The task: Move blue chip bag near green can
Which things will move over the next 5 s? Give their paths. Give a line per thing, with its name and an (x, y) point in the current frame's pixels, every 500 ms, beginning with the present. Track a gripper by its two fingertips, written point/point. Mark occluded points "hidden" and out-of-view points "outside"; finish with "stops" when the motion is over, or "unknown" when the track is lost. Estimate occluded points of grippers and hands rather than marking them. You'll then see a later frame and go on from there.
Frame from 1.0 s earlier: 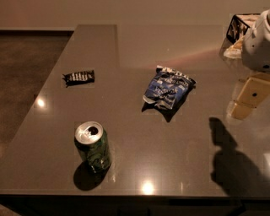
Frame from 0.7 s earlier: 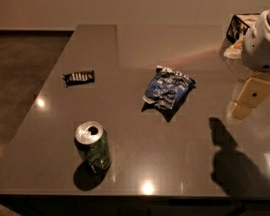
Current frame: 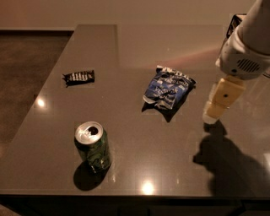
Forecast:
blue chip bag: (168, 88) (168, 88) (167, 87) (164, 85) (162, 84) (164, 85) (161, 94) (156, 107) (149, 119) (139, 125) (128, 131)
robot gripper: (208, 121)/(213, 94) (185, 120)/(193, 94) (173, 117)/(181, 96) (168, 114)/(173, 98) (162, 111)/(165, 100) (168, 103)/(170, 97) (171, 109)/(172, 103) (171, 121)/(173, 116) (166, 137)/(168, 131) (157, 143)/(159, 136) (147, 148)/(149, 142)

